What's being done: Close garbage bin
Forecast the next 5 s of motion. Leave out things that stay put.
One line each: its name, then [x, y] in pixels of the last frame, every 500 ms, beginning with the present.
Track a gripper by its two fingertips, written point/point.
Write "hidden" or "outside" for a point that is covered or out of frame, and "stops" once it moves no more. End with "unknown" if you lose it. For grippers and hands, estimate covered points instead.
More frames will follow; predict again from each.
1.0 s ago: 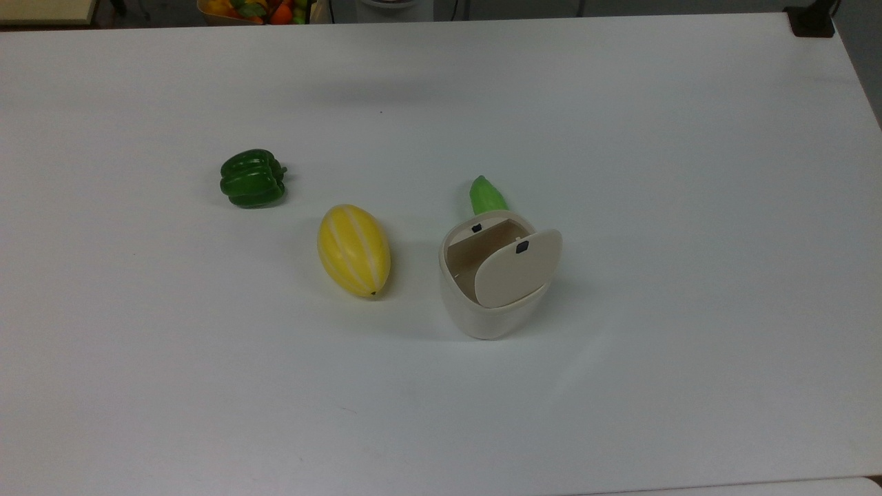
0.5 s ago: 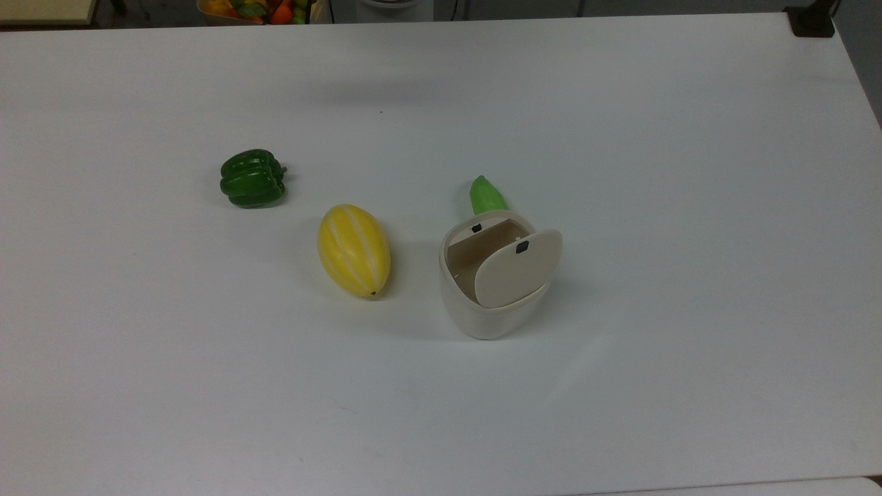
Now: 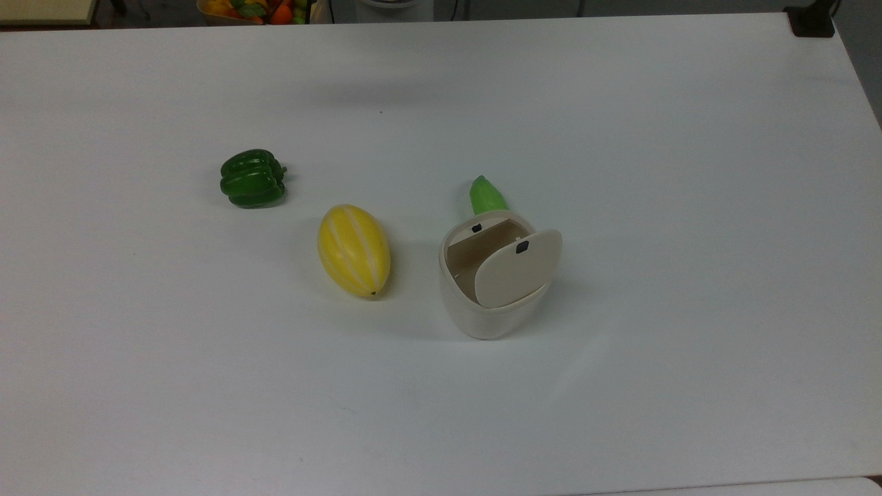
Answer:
gripper: outside outside outside [277, 7]/[278, 6] [311, 33]/[312, 33] [394, 119]/[395, 119] [448, 156]/[448, 155] [479, 216]/[480, 215] [508, 265]/[509, 265] [519, 265]/[520, 264] [527, 250]/[528, 250]

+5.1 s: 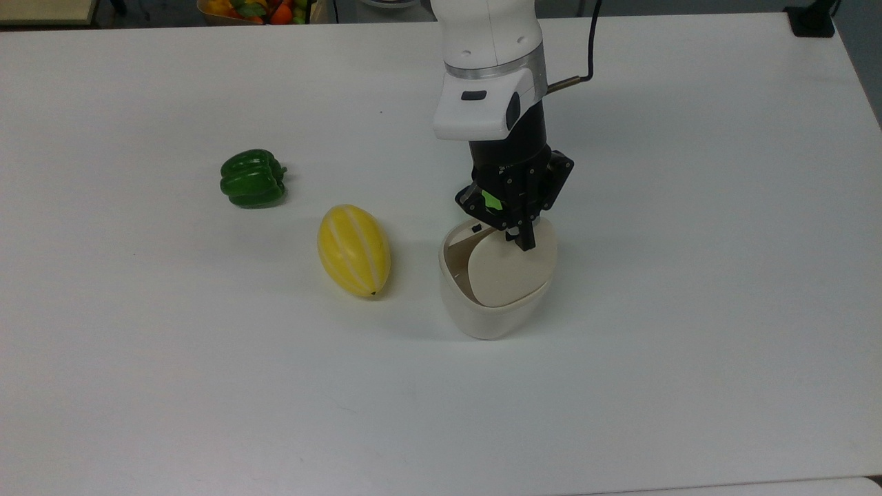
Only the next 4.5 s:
gripper: [527, 248]/[528, 248] [507, 235]/[508, 235] [493, 230]/[494, 229] [489, 235]/[489, 235] [489, 237]/[489, 236] [464, 228]/[465, 227] [369, 142]/[381, 139] [309, 103]/[328, 102] [254, 74]/[323, 72] [248, 66]/[320, 67]

